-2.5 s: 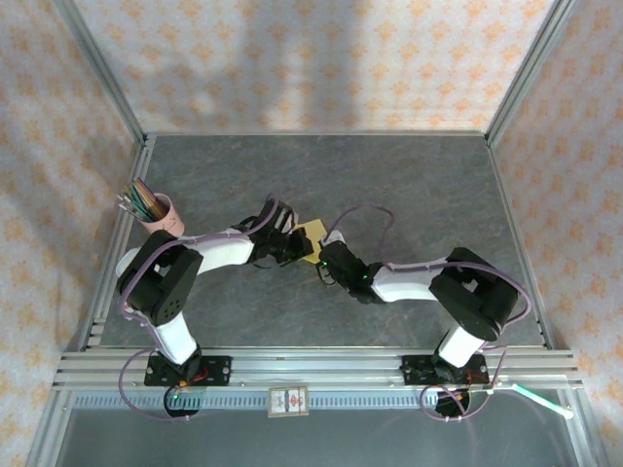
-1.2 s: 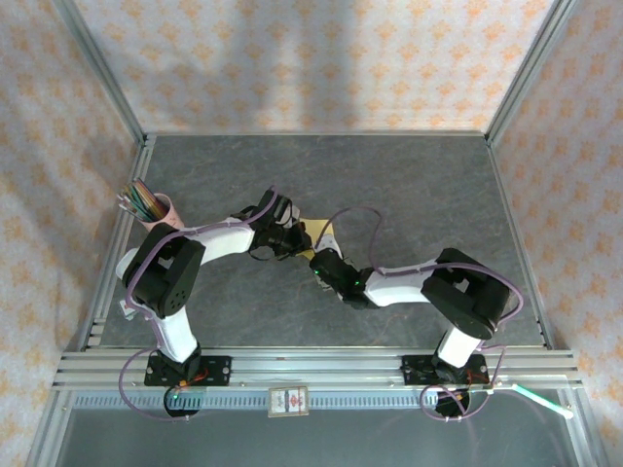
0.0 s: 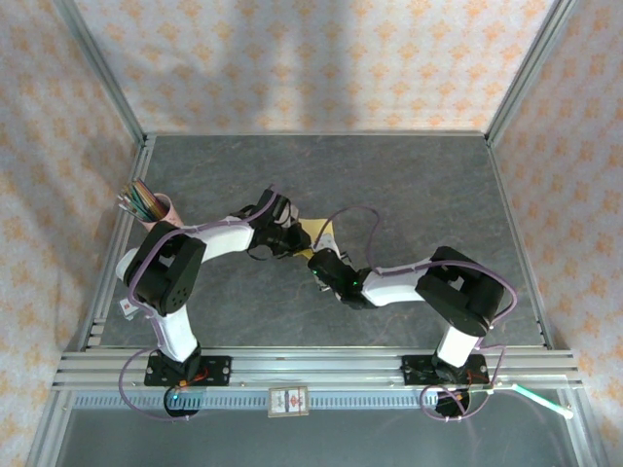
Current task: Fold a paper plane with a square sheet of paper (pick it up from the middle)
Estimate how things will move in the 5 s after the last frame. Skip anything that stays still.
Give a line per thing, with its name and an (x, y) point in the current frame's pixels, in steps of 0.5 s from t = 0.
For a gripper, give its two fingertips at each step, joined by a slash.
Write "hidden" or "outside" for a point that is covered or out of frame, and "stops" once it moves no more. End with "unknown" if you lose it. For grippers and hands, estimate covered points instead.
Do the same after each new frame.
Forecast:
yellow folded paper: (316, 240) (314, 252) (314, 258) (315, 260) stops
robot's left gripper: (307, 248)/(311, 247) (297, 236)/(303, 233) (291, 239)/(296, 236) (304, 249)/(305, 249) (306, 257)/(307, 257) (306, 257)/(306, 257) (305, 257)/(306, 256) (305, 251)/(306, 250) (301, 257)/(302, 256) (306, 258)/(307, 258) (306, 261)/(306, 261)
robot's right gripper: (326, 261)/(326, 261) (327, 269)/(327, 269) (326, 274)/(326, 274) (329, 272)/(329, 272) (331, 272)/(331, 272) (333, 275)/(333, 275) (331, 275)/(331, 275) (325, 268)/(325, 268) (328, 274)/(328, 274) (328, 276)/(328, 276) (333, 277)/(333, 277)

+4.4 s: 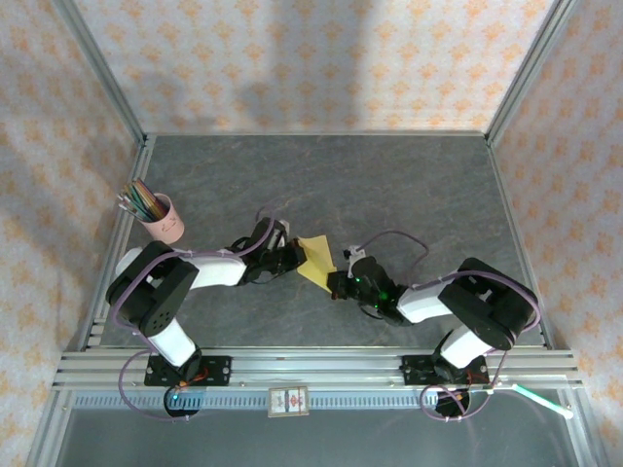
robot's left gripper: (305, 257)/(305, 257) (306, 261)/(306, 261) (306, 261)/(306, 261) (305, 260)/(306, 260) (305, 260)/(305, 260) (304, 256)/(305, 255) (320, 261)/(320, 261) (326, 263)/(326, 262) stops

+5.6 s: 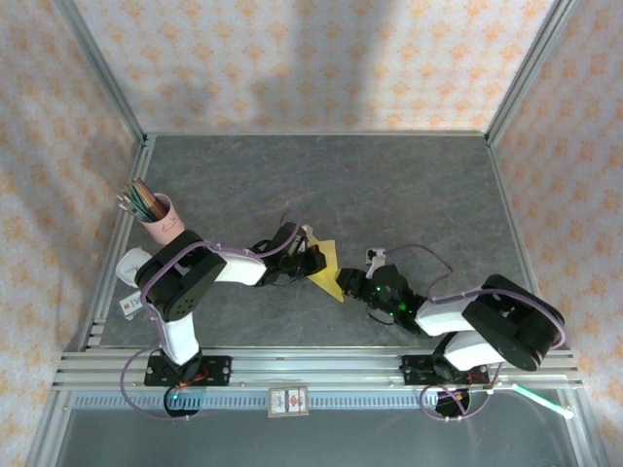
robot's right gripper: (337, 273)/(339, 274) (331, 273)/(332, 273) (334, 282)/(335, 283) (335, 279)/(336, 279) (326, 278)/(326, 278) (329, 284)/(329, 284) (331, 286)/(331, 286) (331, 286)/(331, 286) (333, 288)/(333, 288) (337, 297)/(337, 297) (332, 286)/(332, 286)

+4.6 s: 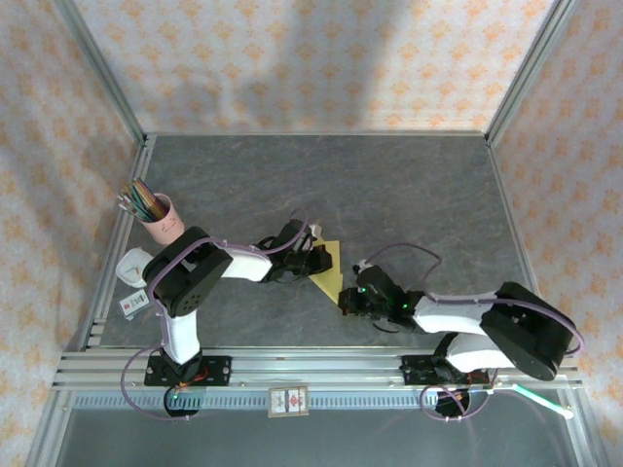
robot's left gripper: (331, 263)/(331, 263) (329, 260)/(330, 260) (329, 260)/(330, 260) (329, 260)/(330, 260) (329, 260)/(330, 260) (329, 259)/(329, 259) (328, 257)/(329, 257) (323, 253)/(324, 252) (317, 242)/(318, 242) (313, 233)/(314, 232) (324, 249)/(325, 249)
robot's right gripper: (340, 299)/(340, 299) (328, 285)/(328, 285) (332, 293)/(332, 293) (338, 297)/(338, 297) (339, 291)/(339, 291) (330, 278)/(330, 278) (335, 279)/(335, 279) (335, 279)/(335, 279) (334, 279)/(334, 279) (333, 278)/(333, 278) (332, 274)/(335, 274)

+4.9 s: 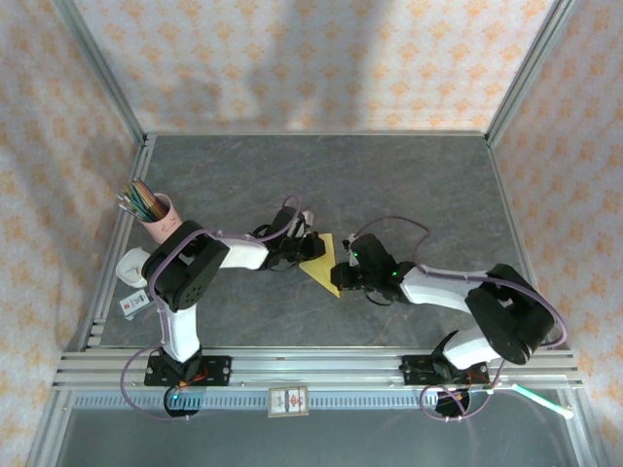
yellow folded paper: (320, 261) (320, 260) (320, 260) (322, 256) (332, 244) (329, 246) (323, 249) (319, 250) stops
robot's left gripper: (324, 250)/(325, 249) (324, 245)/(329, 243) (318, 241)/(323, 239) (309, 232)/(314, 230) (286, 219)/(291, 216) (259, 213)/(265, 210) (260, 221)/(266, 217) (263, 223)/(268, 219) (268, 228)/(274, 225) stops
robot's right gripper: (332, 276)/(334, 276) (332, 273)/(338, 274) (330, 273)/(335, 273) (328, 270)/(329, 270) (352, 228)/(352, 228) (333, 264)/(334, 264) (314, 264)/(320, 263) (328, 250)/(339, 250) (326, 250)/(338, 251) (326, 251)/(336, 252) (324, 247)/(328, 248)

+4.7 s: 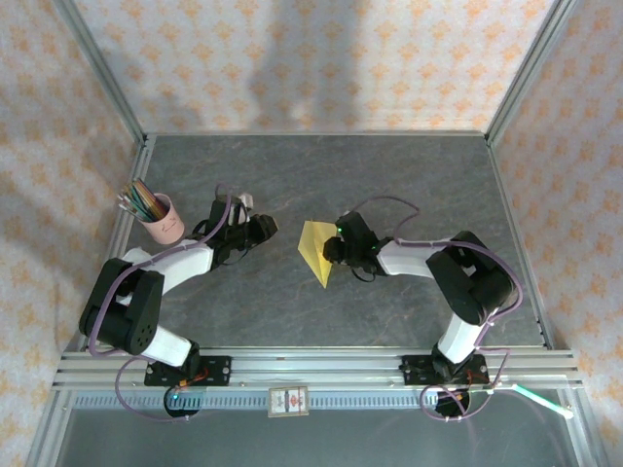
yellow folded paper: (318, 249) (317, 249) (315, 248) (315, 248) (322, 244) (346, 229) (338, 234) (327, 245) (325, 247) (325, 247) (320, 250)
robot's left gripper: (270, 230)/(276, 226) (270, 230)/(276, 226) (270, 230)/(276, 226) (270, 230)/(276, 227) (270, 231)/(276, 227) (270, 229)/(276, 226) (248, 220)/(254, 216) (251, 222)/(257, 218) (294, 250)/(295, 250) (305, 253)/(306, 253) (307, 253)/(307, 252)
robot's right gripper: (327, 251)/(334, 252) (326, 247)/(327, 248) (322, 238)/(330, 238) (315, 260)/(325, 259) (323, 255)/(323, 255) (361, 214)/(361, 214) (328, 262)/(328, 262) (297, 262)/(306, 258) (335, 245)/(339, 245) (326, 252)/(328, 252) (321, 254)/(321, 254)

